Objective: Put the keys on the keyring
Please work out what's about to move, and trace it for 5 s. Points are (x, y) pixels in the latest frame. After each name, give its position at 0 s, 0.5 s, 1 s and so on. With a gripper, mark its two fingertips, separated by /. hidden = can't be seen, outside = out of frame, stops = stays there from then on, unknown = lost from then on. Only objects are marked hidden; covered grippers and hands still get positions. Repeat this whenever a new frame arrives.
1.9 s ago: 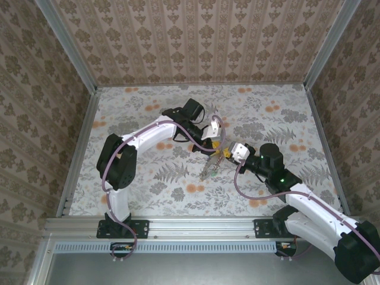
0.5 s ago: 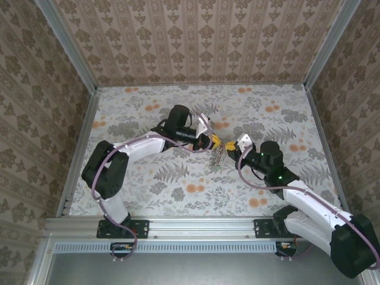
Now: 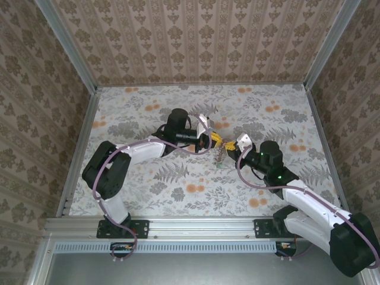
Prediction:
robot's right gripper: (225, 146)/(226, 145) (224, 142)/(224, 142) (223, 145)/(223, 144) (222, 146)/(224, 144) (229, 143)/(233, 139) (230, 138)/(236, 134) (225, 140)/(230, 136) (225, 142)/(228, 140) (225, 142)/(225, 142) stops

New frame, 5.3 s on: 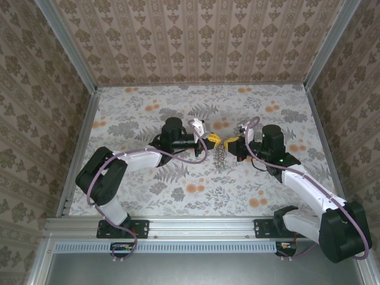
robot's left gripper: (220, 141)/(220, 141) (219, 141)/(220, 145) (219, 142)/(219, 146) (217, 140)/(218, 146) (219, 141)/(218, 147) (218, 143)/(217, 148) (219, 145)/(218, 149) (219, 147)/(219, 147) (219, 149)/(219, 149) (220, 145)/(220, 145) (222, 142)/(222, 142)

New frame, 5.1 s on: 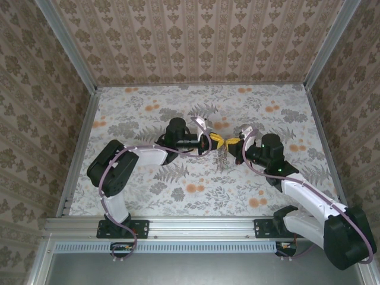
key with blue tag: (226, 143) (226, 142) (227, 144) (226, 146) (226, 147) (226, 148) (226, 148) (227, 149) (222, 151) (218, 153) hidden
robot's left gripper: (223, 141)/(223, 141) (224, 139)/(224, 139) (224, 137)/(225, 139) (217, 134)/(219, 139) (218, 135)/(218, 142) (222, 143)/(221, 150) (224, 145)/(223, 148) (225, 149)/(225, 149) (219, 143)/(219, 143) (221, 143)/(221, 143) (223, 144)/(223, 144)
robot's right gripper: (226, 142)/(226, 142) (226, 141)/(226, 141) (227, 143)/(227, 143) (226, 146)/(227, 146) (226, 146)/(226, 146) (226, 147)/(226, 146) (226, 147)/(226, 147) (229, 148)/(229, 148) (232, 146)/(232, 146) (230, 146)/(234, 142) (233, 141)/(239, 137)

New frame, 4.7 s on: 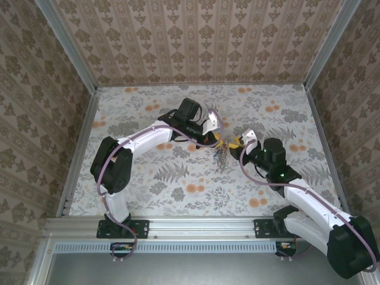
metal keyring plate with tagged keys: (221, 157) (224, 161) (226, 165) (222, 169) (214, 170) stops
robot's left gripper: (222, 143)/(222, 143) (223, 144)/(223, 144) (237, 149)/(237, 149) (242, 163)/(242, 163) (224, 158)/(225, 163) (183, 126)/(196, 140) (132, 132)/(153, 136) (119, 135)/(141, 137) (127, 139)/(147, 144) (124, 134)/(143, 138) (123, 135)/(142, 139)
robot's right gripper: (229, 144)/(234, 139) (232, 140)/(238, 136) (265, 136)/(273, 138) (272, 145)/(280, 149) (266, 146)/(276, 150) (261, 137)/(281, 139) (251, 134)/(271, 133) (253, 129)/(274, 128) stops

